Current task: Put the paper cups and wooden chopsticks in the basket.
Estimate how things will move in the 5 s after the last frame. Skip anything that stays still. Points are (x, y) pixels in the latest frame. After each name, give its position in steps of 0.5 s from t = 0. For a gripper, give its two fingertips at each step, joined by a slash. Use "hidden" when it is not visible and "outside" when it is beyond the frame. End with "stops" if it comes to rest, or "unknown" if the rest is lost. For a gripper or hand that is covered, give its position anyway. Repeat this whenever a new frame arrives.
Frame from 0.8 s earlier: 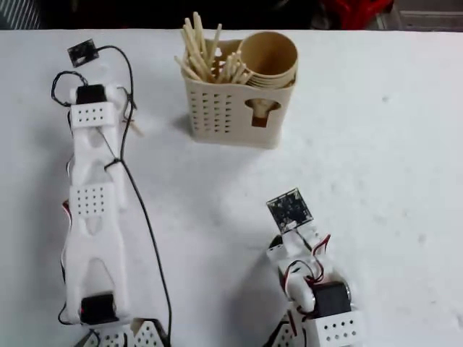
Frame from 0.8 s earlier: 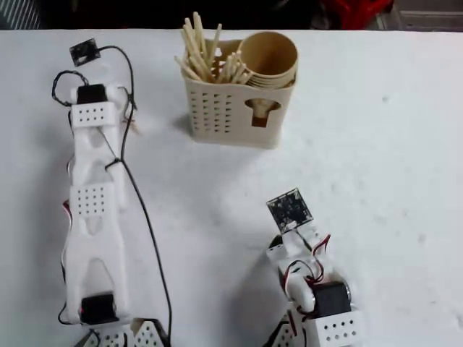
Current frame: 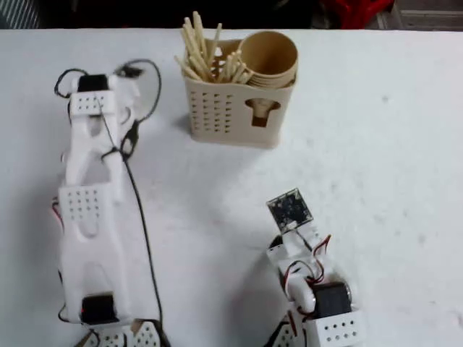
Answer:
wooden chopstick: hidden (116, 178) (118, 176) hidden hidden hidden (176, 60) (193, 45) hidden (201, 46) (199, 53)
left gripper: (116, 134)/(122, 140) (107, 171)/(113, 176) (111, 175)/(117, 180) (126, 154)/(132, 159) (123, 148)/(129, 153) (110, 95)/(118, 100) (171, 49)/(180, 53) (189, 38)/(198, 41) (196, 42)/(204, 45) (195, 40)/(215, 42) (164, 45)/(200, 47)

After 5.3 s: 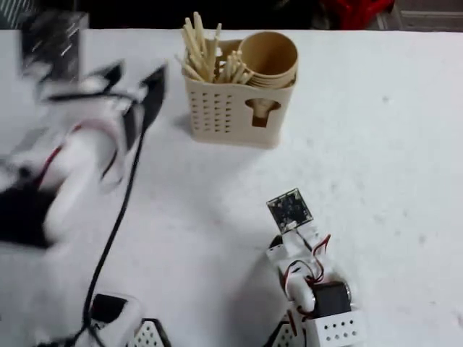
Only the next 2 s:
left gripper: (122, 61)/(166, 64) (81, 176)/(112, 176) (100, 196)/(125, 193) (106, 213)/(132, 211) (109, 226)/(135, 225)

